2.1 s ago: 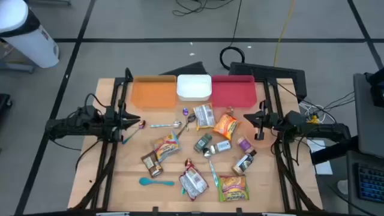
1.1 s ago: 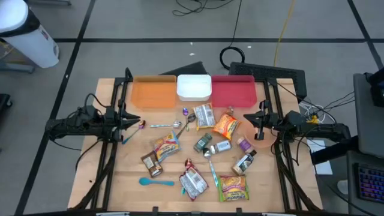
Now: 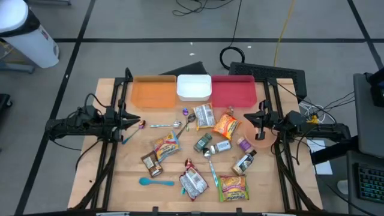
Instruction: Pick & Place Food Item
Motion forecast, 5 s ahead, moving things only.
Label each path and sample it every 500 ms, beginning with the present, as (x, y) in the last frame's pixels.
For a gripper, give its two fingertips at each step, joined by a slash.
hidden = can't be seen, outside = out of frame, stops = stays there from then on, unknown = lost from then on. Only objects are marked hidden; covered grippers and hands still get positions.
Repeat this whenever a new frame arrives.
robot's left gripper: (142, 118)/(142, 121) (142, 118)/(142, 121) (126, 105)/(126, 108) (97, 98)/(95, 101) (131, 98)/(130, 100) (151, 97)/(151, 99) (155, 95)/(154, 99) (156, 102)/(157, 108) (145, 112)/(150, 116) (138, 114)/(145, 118) (138, 116)/(144, 121)
robot's right gripper: (243, 116)/(243, 116) (247, 103)/(247, 103) (234, 90)/(234, 90) (225, 93)/(225, 93) (224, 93)/(224, 93) (224, 93)/(224, 93) (223, 94)/(223, 93) (220, 100)/(222, 96) (218, 106)/(219, 101) (221, 110)/(220, 105) (220, 109)/(220, 105)

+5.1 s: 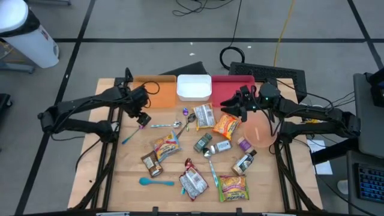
iridescent metal spoon: (134, 131) (134, 131) (134, 131) (134, 131) (134, 131) (134, 131) (135, 132) (139, 131) (160, 118) (181, 105) (199, 95)
robot's left gripper: (139, 117)/(145, 121) (138, 120)/(146, 123) (137, 125)/(146, 128) (137, 123)/(146, 126) (137, 124)/(145, 128) (138, 125)/(143, 127) (142, 126)/(143, 126) (148, 127)/(148, 127) (162, 115)/(162, 115) (190, 97)/(190, 97) (203, 88)/(203, 88)
robot's right gripper: (220, 109)/(220, 104) (220, 106)/(220, 102) (220, 104)/(221, 99) (220, 106)/(221, 101) (220, 106)/(221, 101) (220, 106)/(222, 101) (220, 106)/(222, 101) (220, 105)/(222, 100) (220, 105)/(222, 100) (220, 100)/(221, 96) (218, 101)/(219, 98)

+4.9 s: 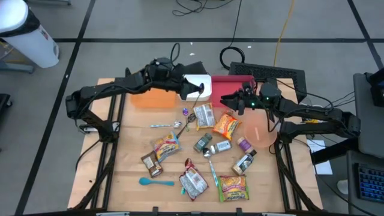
iridescent metal spoon: (198, 95) (204, 95) (206, 96) (206, 97) (206, 98) (206, 98) (207, 95) (211, 89) (220, 81) (229, 78) (226, 77)
robot's left gripper: (201, 89)/(201, 89) (205, 87)/(205, 87) (206, 88)/(206, 88) (206, 88)/(206, 88) (206, 88)/(206, 88) (206, 88)/(206, 88) (206, 83)/(205, 86) (202, 73)/(200, 75) (197, 73)/(194, 74) (182, 66)/(183, 68) (170, 65)/(171, 68)
robot's right gripper: (220, 101)/(220, 97) (210, 103)/(210, 98) (206, 108)/(204, 104) (205, 109)/(204, 107) (204, 109)/(204, 109) (204, 109)/(204, 109) (204, 109)/(204, 109) (210, 102)/(210, 102) (219, 94)/(219, 94) (229, 90)/(229, 90) (228, 90)/(228, 90)

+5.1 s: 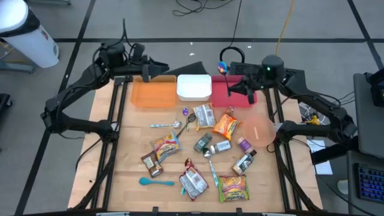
iridescent metal spoon: (225, 77) (220, 76) (216, 78) (218, 79) (221, 83) (224, 88) (232, 91) (231, 91) (228, 91) stops
robot's left gripper: (169, 66)/(170, 68) (168, 68)/(169, 72) (159, 65)/(160, 70) (157, 69)/(158, 74) (161, 74)/(162, 78) (171, 76)/(173, 80) (181, 71)/(183, 76) (183, 67)/(185, 72) (184, 71)/(185, 75) stops
robot's right gripper: (228, 88)/(228, 88) (225, 85)/(225, 85) (221, 86)/(221, 86) (223, 88)/(223, 88) (228, 90)/(228, 90) (231, 93)/(231, 93) (241, 96)/(241, 96) (238, 96)/(238, 96) (234, 93)/(234, 93) stops

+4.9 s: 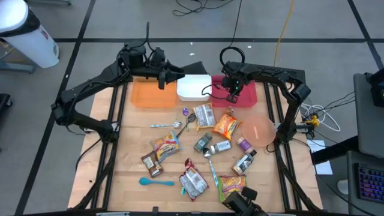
robot's left gripper: (184, 71)/(185, 75) (184, 72)/(184, 76) (184, 75)/(185, 79) (185, 76)/(186, 81) (185, 75)/(185, 80) (176, 70)/(175, 74) (151, 74)/(151, 79) (147, 89)/(148, 94) (150, 112)/(152, 116) (155, 118)/(157, 123) (157, 121)/(158, 127)
robot's right gripper: (233, 94)/(233, 94) (235, 97)/(235, 97) (234, 96)/(234, 96) (233, 96)/(234, 95) (232, 96)/(234, 93) (226, 80)/(229, 77) (215, 71)/(217, 69) (195, 93)/(196, 90) (186, 106)/(187, 102) (186, 104)/(187, 100) (188, 100)/(189, 97)

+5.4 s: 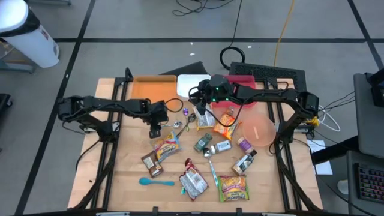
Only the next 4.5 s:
silver spoon with patterned handle: (167, 125) (167, 125) (167, 125) (167, 125) (167, 125) (167, 125) (167, 124) (167, 123) (172, 122) (187, 98)
robot's left gripper: (160, 123)/(160, 129) (160, 123)/(160, 129) (159, 124)/(160, 130) (159, 124)/(160, 130) (159, 124)/(160, 130) (159, 124)/(160, 129) (159, 126)/(159, 127) (159, 128)/(159, 129) (166, 125)/(167, 126) (181, 103)/(182, 103)
robot's right gripper: (188, 100)/(190, 96) (188, 99)/(189, 96) (188, 99)/(189, 96) (188, 99)/(189, 96) (188, 99)/(189, 96) (188, 99)/(189, 96) (188, 99)/(189, 96) (188, 99)/(189, 96) (191, 91)/(193, 88) (204, 70)/(206, 67)

